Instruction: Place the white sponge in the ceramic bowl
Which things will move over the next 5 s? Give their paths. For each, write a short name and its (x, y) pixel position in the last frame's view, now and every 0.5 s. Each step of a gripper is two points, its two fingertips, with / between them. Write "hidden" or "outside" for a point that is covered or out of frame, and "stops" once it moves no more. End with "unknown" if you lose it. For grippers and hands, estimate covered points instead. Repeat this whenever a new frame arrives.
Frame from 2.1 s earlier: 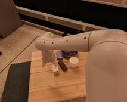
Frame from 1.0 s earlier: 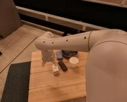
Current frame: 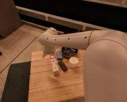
robot gripper: (43, 58)/(56, 56) (48, 56)/(59, 56) (49, 53)/(60, 53) (50, 53)/(60, 51) (50, 52)/(61, 51) (51, 53)/(63, 53) (52, 56)/(64, 55) (55, 57)/(66, 57) (55, 57)/(65, 56) (56, 56)/(64, 56) (56, 56)/(62, 55)

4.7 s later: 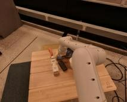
pale blue-gray sponge: (60, 56) (58, 55) (58, 53) (61, 51) (66, 50) (70, 50) (72, 52) (73, 52) (70, 52) (67, 52) (65, 52)
black ceramic bowl: (70, 51) (70, 51) (70, 51) (71, 51) (73, 51) (73, 51) (73, 51) (73, 51) (72, 51) (70, 50) (67, 50)
robot gripper: (56, 56)/(63, 56) (55, 55)/(61, 54) (55, 53)/(61, 52) (58, 51)/(64, 51) (63, 51)/(68, 50) (67, 51)/(72, 50) (70, 52)/(75, 52) (70, 52)/(75, 52) (67, 52)/(72, 52) (64, 51)/(69, 52) (62, 51)/(68, 52)

